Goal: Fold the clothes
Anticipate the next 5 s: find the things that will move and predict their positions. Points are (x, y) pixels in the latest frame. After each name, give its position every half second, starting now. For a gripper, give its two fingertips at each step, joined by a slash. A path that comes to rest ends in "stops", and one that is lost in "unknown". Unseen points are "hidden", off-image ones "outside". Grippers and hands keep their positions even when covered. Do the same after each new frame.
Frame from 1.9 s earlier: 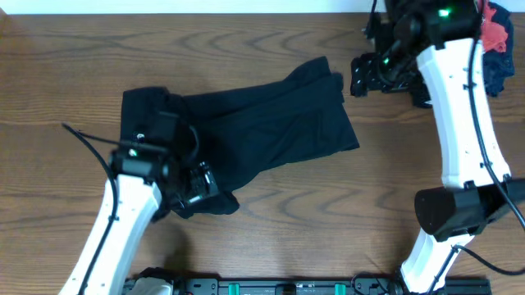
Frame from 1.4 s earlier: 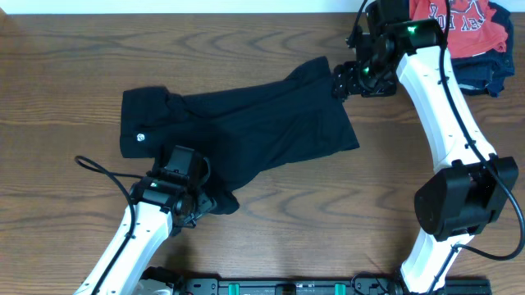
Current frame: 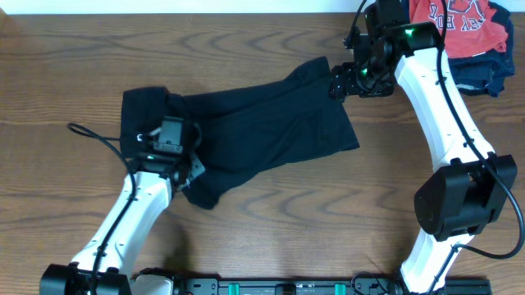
robot's left gripper: (183, 170)/(184, 169) (180, 165)/(180, 165) (189, 204)/(190, 204) (173, 170)/(190, 162) (152, 203)/(190, 183) (174, 222)/(213, 208) (188, 215)/(223, 205) (198, 226)/(224, 218) (210, 226)/(211, 226) (200, 193)/(201, 192) (194, 189)/(195, 189)
robot's right gripper: (331, 94)/(361, 92) (331, 94)/(361, 92) (331, 92)/(360, 90) (329, 95)/(358, 93) (326, 96)/(355, 94) (325, 90)/(354, 88) (324, 87)/(353, 84) (324, 86)/(353, 83) (327, 87)/(351, 85) (336, 119)/(364, 117) (339, 144)/(363, 143)

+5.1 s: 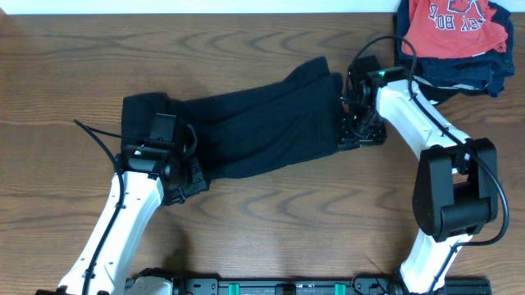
black shirt: (241, 130) (241, 130) (241, 130) (240, 142) (245, 152) (244, 145) stops
robot's left gripper: (194, 188)/(195, 188) (195, 187)/(195, 187) (194, 187)/(195, 187) (187, 202)/(188, 202) (186, 198)/(186, 197) (186, 163)/(187, 163) (189, 135)/(190, 135) (189, 126)/(190, 125) (191, 145)/(195, 144) (191, 147)/(194, 147) (162, 158)/(199, 149)
robot's right gripper: (339, 145)/(362, 144) (339, 149)/(357, 150) (349, 146)/(349, 146) (374, 151)/(374, 151) (374, 147)/(374, 147) (367, 125)/(367, 125) (358, 137)/(358, 137) (358, 135)/(358, 135) (351, 122)/(351, 122) (346, 102)/(346, 102) (347, 101)/(372, 101)

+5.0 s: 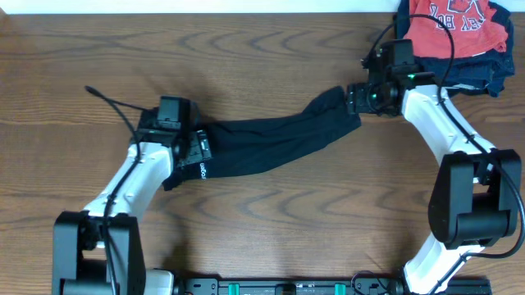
black shirt: (244, 143) (244, 143) (245, 142) (249, 141) (258, 140) (272, 138) (270, 138) (257, 139) (251, 140) stops
robot's left gripper: (162, 158)/(199, 149) (122, 147)/(162, 130) (121, 153)/(161, 136) (121, 155)/(161, 138) (121, 155)/(161, 138) (121, 155)/(161, 138) (121, 155)/(161, 138) (123, 157)/(163, 140) (125, 158)/(164, 142) (125, 156)/(164, 139) (139, 162)/(176, 147)
robot's right gripper: (347, 101)/(372, 101) (335, 106)/(356, 102) (331, 114)/(351, 110) (340, 110)/(362, 104) (350, 111)/(350, 111) (384, 105)/(385, 105) (336, 114)/(336, 114) (300, 124)/(300, 124) (276, 131)/(288, 125) (264, 134)/(273, 129) (286, 132)/(286, 132)

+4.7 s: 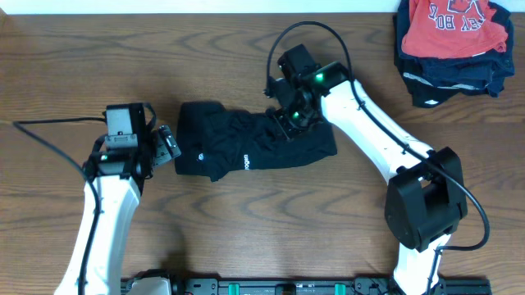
black shirt: (251, 140) (251, 140) (251, 140) (251, 140) (252, 140) (255, 140) (260, 140) (252, 139) (233, 137) (226, 133) (246, 131)
robot's left gripper: (129, 157)/(167, 141) (140, 157)/(177, 143) (155, 135)/(189, 135) (168, 149)/(197, 148) (184, 152)/(207, 149) (197, 139)/(211, 140) (214, 145)/(222, 146) (207, 144)/(208, 144) (176, 135)/(177, 135) (174, 133)/(175, 133) (219, 122)/(220, 122)
robot's right gripper: (280, 136)/(288, 131) (284, 143)/(284, 143) (278, 137)/(293, 129) (305, 99)/(327, 87) (316, 94)/(339, 83) (316, 94)/(339, 83) (316, 94)/(339, 83) (314, 93)/(333, 84) (294, 113)/(294, 113) (277, 142)/(277, 142) (292, 136)/(292, 136)

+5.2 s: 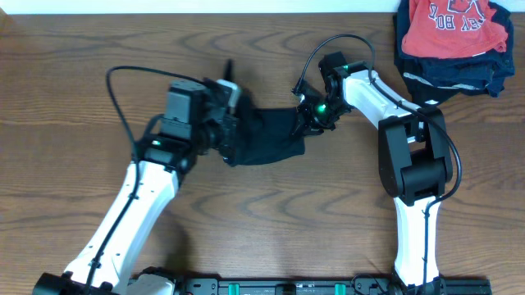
black shirt: (259, 131) (275, 132) (272, 135) (272, 135) (272, 135) (272, 134) (271, 134) (272, 133) (289, 107) (329, 48) (385, 11)
robot's left gripper: (242, 121)/(243, 121) (292, 138)/(293, 138) (285, 131)/(307, 147) (265, 93)/(299, 116) (202, 89)/(241, 99) (195, 92)/(235, 100) (196, 94)/(235, 102) (196, 98)/(234, 105) (196, 98)/(234, 105) (196, 98)/(234, 105) (188, 104)/(227, 109)
robot's right gripper: (292, 136)/(292, 136) (292, 136)/(292, 136) (313, 102)/(316, 102) (329, 77)/(336, 77) (312, 106)/(334, 105) (289, 129)/(309, 122) (280, 132)/(299, 124) (288, 132)/(292, 131) (301, 115)/(301, 115) (332, 37)/(332, 37) outside

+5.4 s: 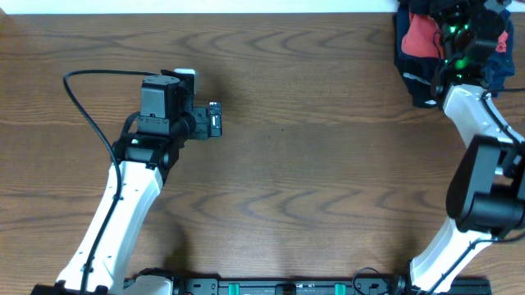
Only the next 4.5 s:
black shirt: (433, 0) (461, 8) (452, 8) (446, 9) (447, 15) (447, 18) (446, 18) (444, 19) stops
robot's right gripper: outside (485, 0)/(486, 1) outside/(479, 5) outside/(460, 3) outside outside outside outside (442, 1)/(481, 3) outside

